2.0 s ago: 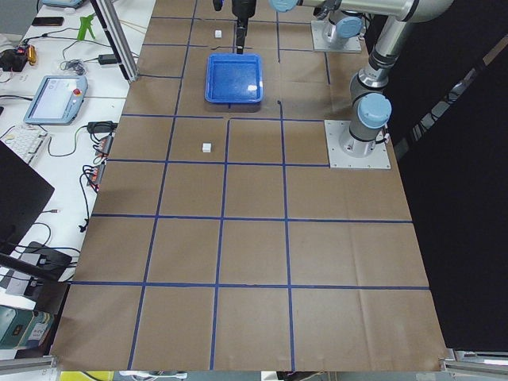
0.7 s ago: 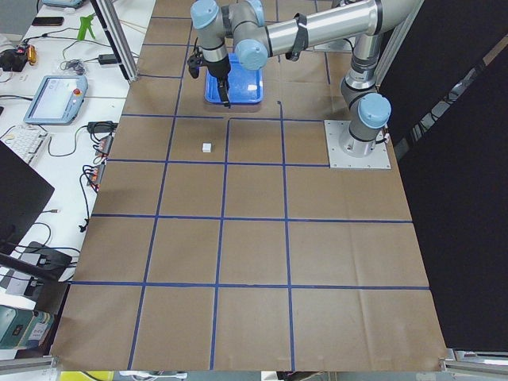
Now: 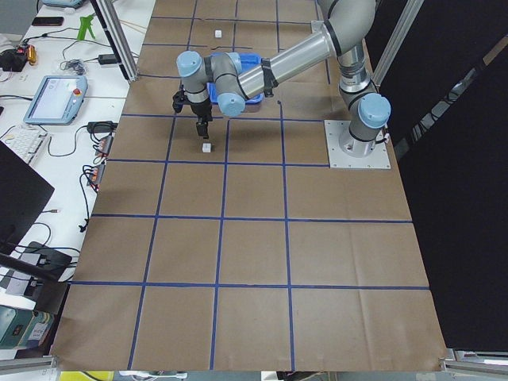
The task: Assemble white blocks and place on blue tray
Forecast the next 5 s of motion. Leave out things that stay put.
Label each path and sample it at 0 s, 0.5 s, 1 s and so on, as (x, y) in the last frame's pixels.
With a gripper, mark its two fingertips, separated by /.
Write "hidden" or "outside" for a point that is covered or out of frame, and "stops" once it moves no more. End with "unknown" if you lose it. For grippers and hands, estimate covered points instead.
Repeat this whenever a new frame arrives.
small white block: (206, 148) (206, 148) (206, 148) (208, 140) (215, 114) (222, 89) (230, 78) (236, 79) stops
robot's left gripper: (207, 138)/(210, 122) (206, 150)/(210, 135) (207, 153)/(210, 140) (205, 149)/(207, 143) (204, 120)/(208, 115) (215, 87)/(222, 86) (229, 78)/(236, 78) (234, 81)/(241, 81) (236, 82)/(242, 81) (232, 80)/(244, 80) (230, 63)/(248, 61)
robot's right gripper: outside outside outside outside (227, 11)/(211, 11) (229, 25)/(213, 25) (230, 30)/(214, 29) (229, 32)/(213, 31) (229, 35)/(214, 34) (225, 36)/(216, 36) (220, 31)/(214, 30)

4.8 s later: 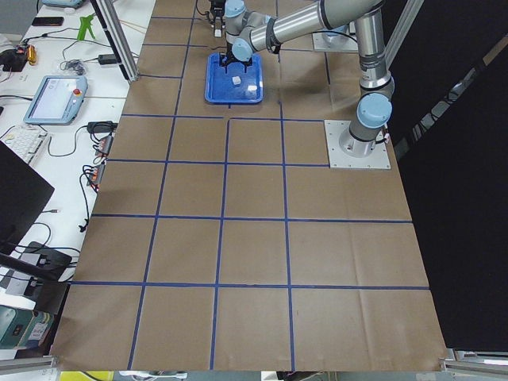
small white block: (217, 33) (216, 19) (221, 21) (228, 33) (234, 46) (236, 61) (237, 70) (237, 73) stops
robot's left gripper: (228, 73)/(245, 72) (233, 51)/(253, 48) (241, 44)/(258, 37) (243, 46)/(252, 34) (241, 48)/(249, 35) stops
robot's right gripper: (222, 35)/(216, 35) (219, 22)/(213, 22) (226, 16)/(219, 16) (237, 30)/(230, 30) (240, 50)/(233, 49) (241, 65)/(234, 64) (241, 72)/(235, 72) (242, 75)/(235, 74) stops

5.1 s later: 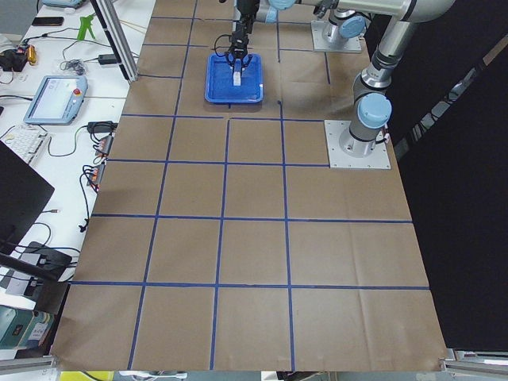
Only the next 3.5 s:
robot's right gripper: (241, 77)/(235, 77) (242, 78)/(235, 77) (242, 78)/(235, 77) (242, 78)/(235, 77) (243, 78)/(235, 77) (242, 75)/(231, 74) (240, 53)/(223, 50) (237, 20)/(225, 13)

